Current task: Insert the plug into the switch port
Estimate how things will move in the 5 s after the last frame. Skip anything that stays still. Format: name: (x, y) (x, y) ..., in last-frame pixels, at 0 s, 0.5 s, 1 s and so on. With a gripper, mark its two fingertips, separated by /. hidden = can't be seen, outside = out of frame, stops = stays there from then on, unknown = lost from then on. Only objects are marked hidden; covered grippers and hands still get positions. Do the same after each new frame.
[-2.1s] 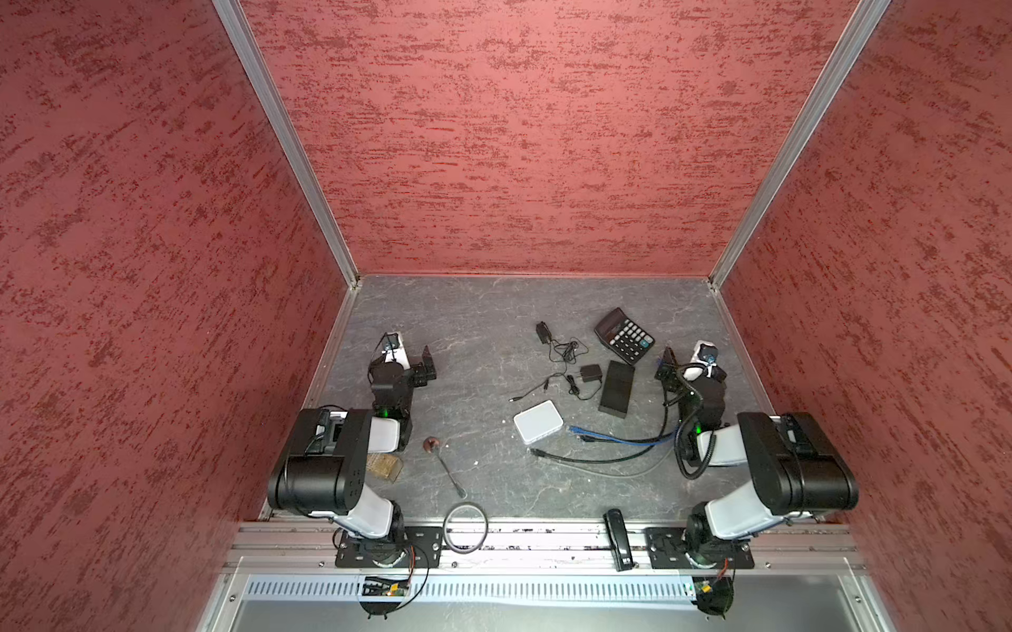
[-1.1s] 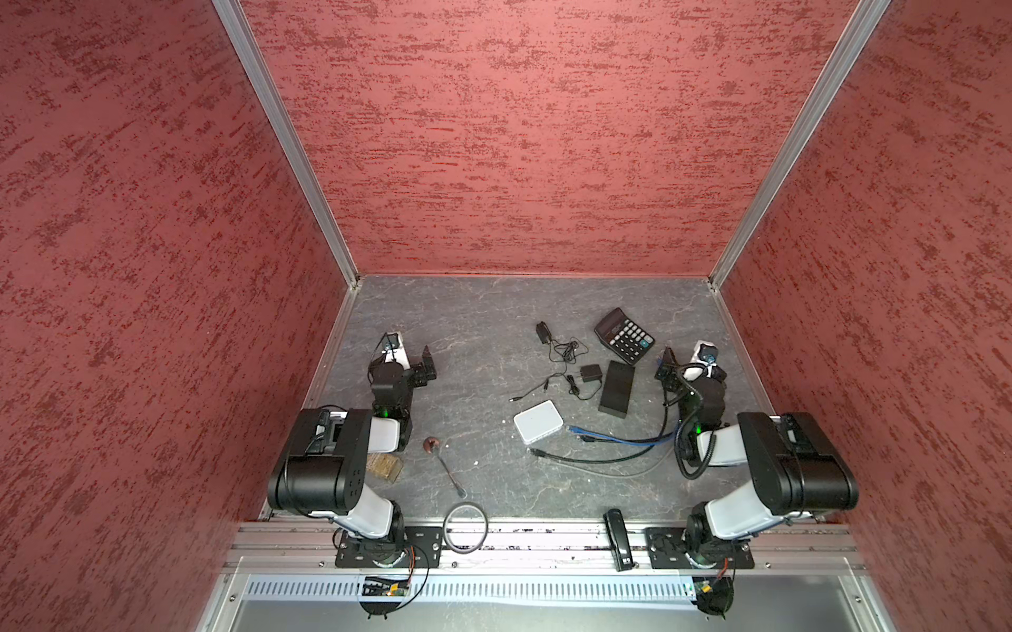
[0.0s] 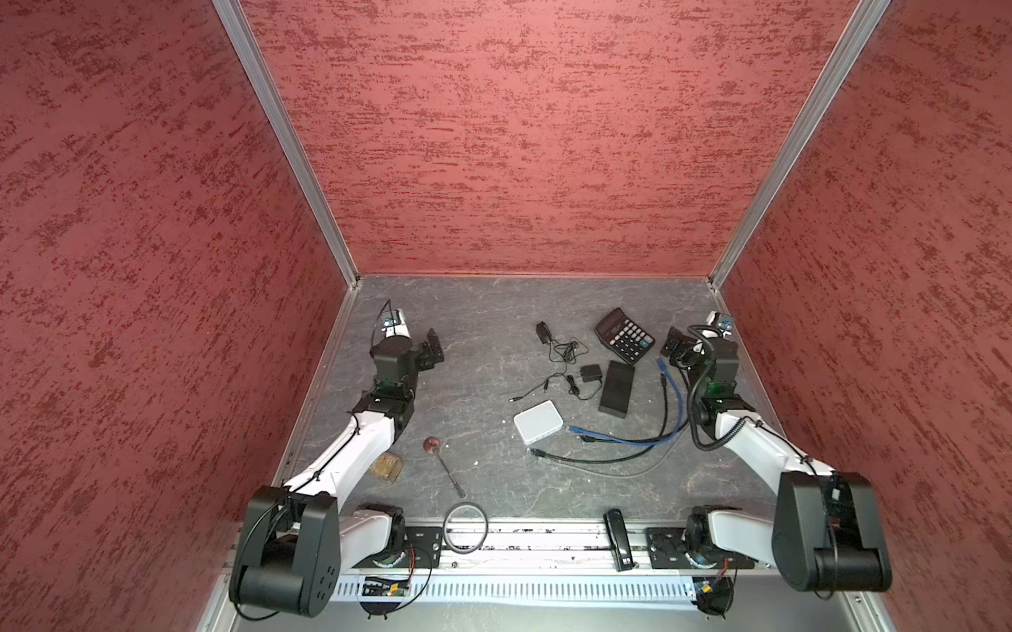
robot's left gripper: (391, 340)/(430, 331) (453, 379)/(492, 380) (466, 394)/(504, 396) (466, 391)/(503, 392) (462, 392)/(500, 392) (462, 392)/(501, 391) (468, 389)/(506, 390) (495, 390)/(528, 397) (530, 392)/(555, 402) (551, 382)/(570, 390) (559, 378)/(569, 382)
robot's right gripper: (673, 329)/(712, 342) (632, 357)/(663, 367) (579, 382)/(598, 385) (542, 382)/(556, 382) (544, 384)/(556, 383) (544, 380)/(553, 379) (548, 378)/(550, 378) (559, 366)/(560, 366) stops

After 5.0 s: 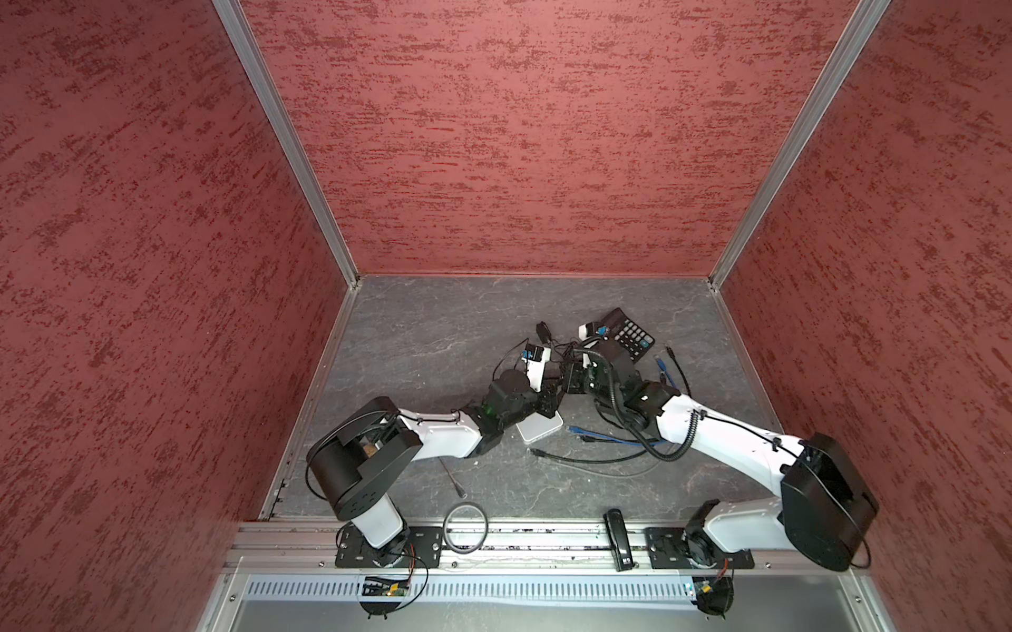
robot's left gripper: (559, 378)/(569, 382) (563, 378)/(568, 380) (565, 378)/(566, 378) (567, 380)/(568, 380) (571, 386)/(571, 387) (569, 386)/(570, 386) (569, 386)/(570, 386) (567, 386)/(571, 388) (531, 386)/(563, 409) (526, 397)/(554, 424) (524, 406)/(548, 431)
robot's right gripper: (562, 364)/(564, 364) (561, 365)/(562, 365) (560, 364)/(562, 364) (562, 364)/(572, 365) (565, 363)/(573, 364) (571, 369)/(578, 370) (565, 374)/(571, 375) (565, 374)/(568, 374) (577, 373)/(579, 374) (597, 376)/(599, 376) (600, 384)/(602, 385)

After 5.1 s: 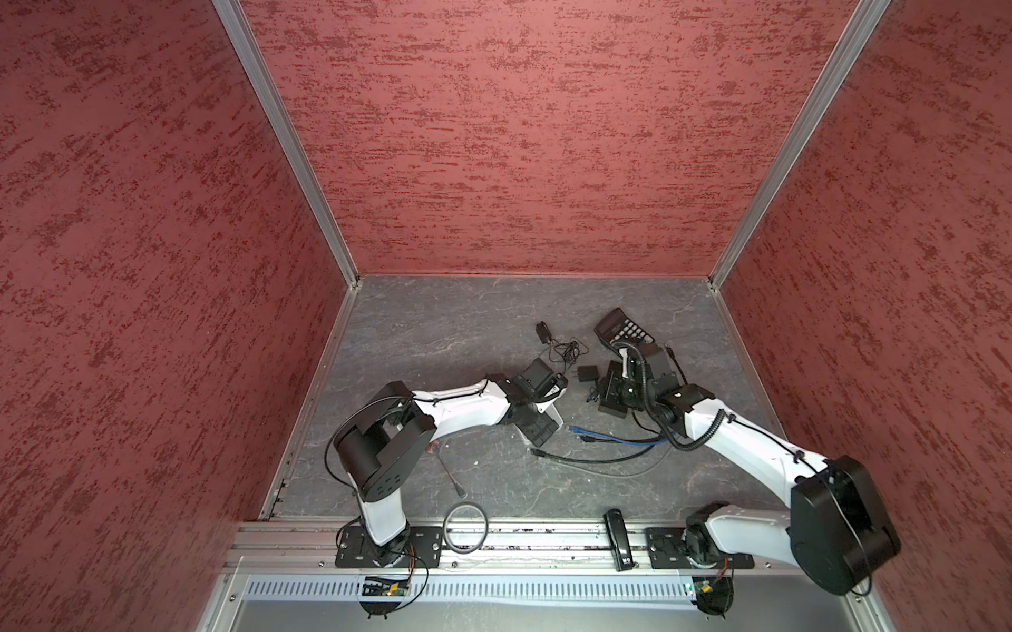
white network switch: (538, 422) (538, 422) (538, 422) (542, 418) (549, 411) (559, 400) stops
robot's left gripper: (525, 408)/(547, 433) (526, 407)/(546, 433) (530, 411)/(546, 433) (524, 407)/(542, 428) (538, 401)/(555, 425) (549, 389)/(567, 414) (555, 383)/(573, 408) stops
robot's right gripper: (600, 384)/(602, 385) (598, 383)/(600, 384) (597, 383)/(599, 384) (590, 377)/(592, 378) (588, 364)/(589, 365) (589, 369)/(591, 369) (583, 369)/(585, 369) (579, 370)/(580, 370) stops

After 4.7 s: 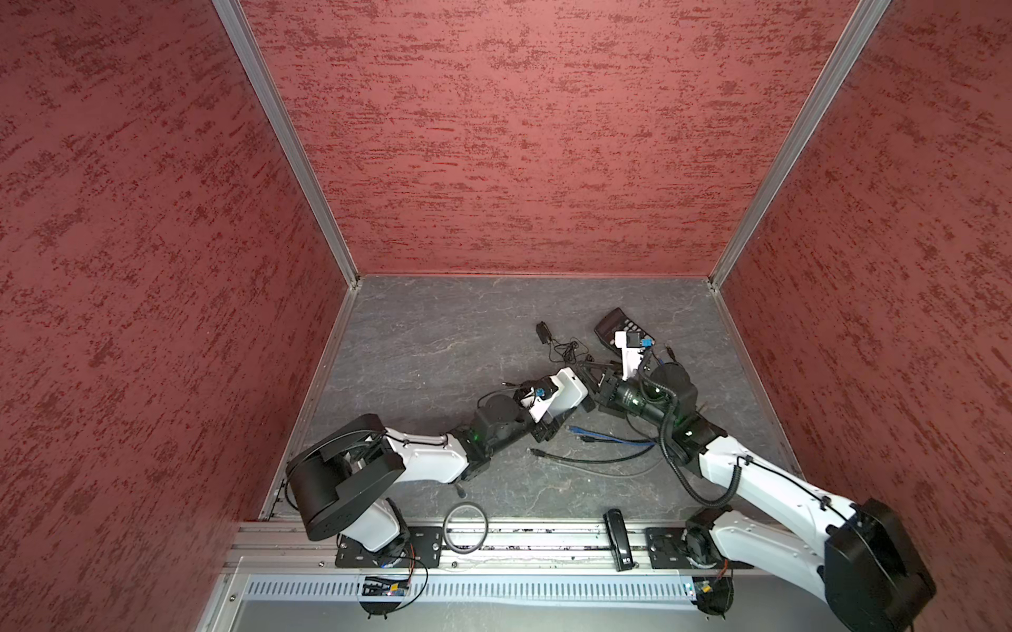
white network switch: (561, 393) (561, 392) (561, 391) (560, 388) (550, 390) (517, 406) (511, 421) (513, 424) (517, 419) stops
square black power adapter with cord: (584, 376) (582, 378) (580, 380) (578, 382) (571, 387) (558, 396) stops
robot's left gripper: (554, 382)/(574, 406) (555, 379)/(574, 404) (553, 380)/(572, 404) (553, 375)/(573, 399) (543, 380)/(564, 403) (500, 403)/(524, 417) (492, 419)/(517, 431) (501, 418)/(525, 431) (509, 409)/(532, 423) (498, 412)/(531, 431) (480, 393)/(516, 403)
robot's right gripper: (576, 366)/(577, 365) (575, 366)/(577, 366) (572, 369)/(573, 369) (570, 367)/(571, 366) (569, 366)/(571, 365) (566, 382)/(574, 382) (568, 380)/(580, 379) (569, 382)/(585, 379) (574, 367)/(595, 362) (573, 372)/(591, 358) (560, 397)/(569, 385)

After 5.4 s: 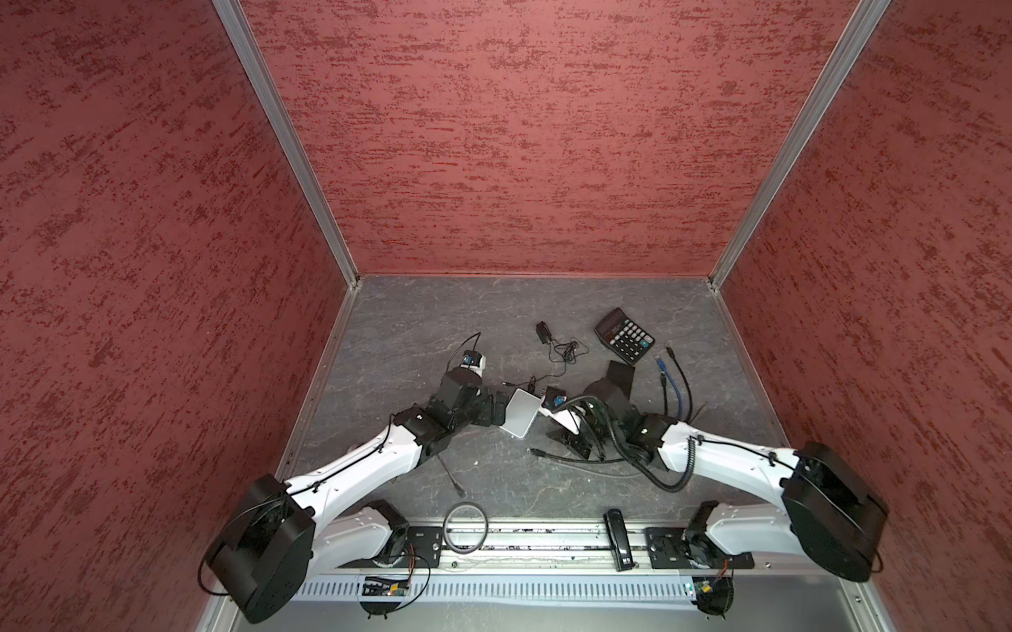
black ethernet cable: (642, 436) (642, 436) (642, 436) (644, 434) (649, 429) (655, 424) stops
robot's left gripper: (469, 392)/(506, 398) (470, 395)/(506, 401) (472, 393)/(508, 399) (473, 391)/(509, 398) (485, 381)/(519, 397) (506, 379)/(528, 415) (540, 402)/(545, 439) (557, 407)/(558, 428) (557, 418)/(557, 432) (558, 422)/(558, 427) (557, 419)/(557, 423)
robot's right gripper: (547, 435)/(552, 423) (555, 458)/(556, 446) (560, 463)/(561, 452) (561, 455)/(561, 453) (577, 444)/(577, 441) (588, 441)/(588, 439) (585, 436)/(586, 434) (584, 436)/(585, 434) (584, 435)/(585, 433) (585, 435)/(585, 433) (574, 430)/(576, 418)

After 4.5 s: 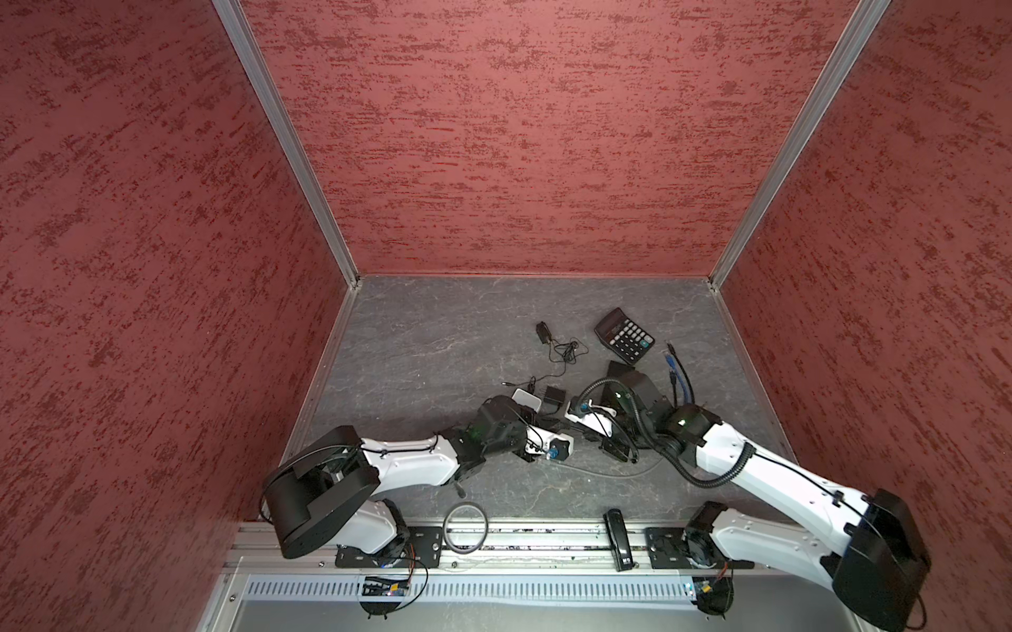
robot's left gripper: (558, 422)/(558, 427) (557, 419)/(557, 423) (558, 423)/(558, 427) (559, 421)/(559, 426) (555, 426)/(556, 431) (555, 425)/(556, 429) (555, 424)/(555, 429) (552, 423)/(552, 429) (533, 391)/(539, 412) (509, 384)/(525, 402) (505, 396)/(522, 407)
robot's right gripper: (585, 435)/(585, 433) (574, 430)/(576, 418) (569, 431)/(571, 416) (566, 432)/(569, 417) (563, 435)/(565, 419) (560, 434)/(561, 424) (559, 432)/(560, 424) (558, 431)/(558, 426) (555, 429)/(555, 424) stops

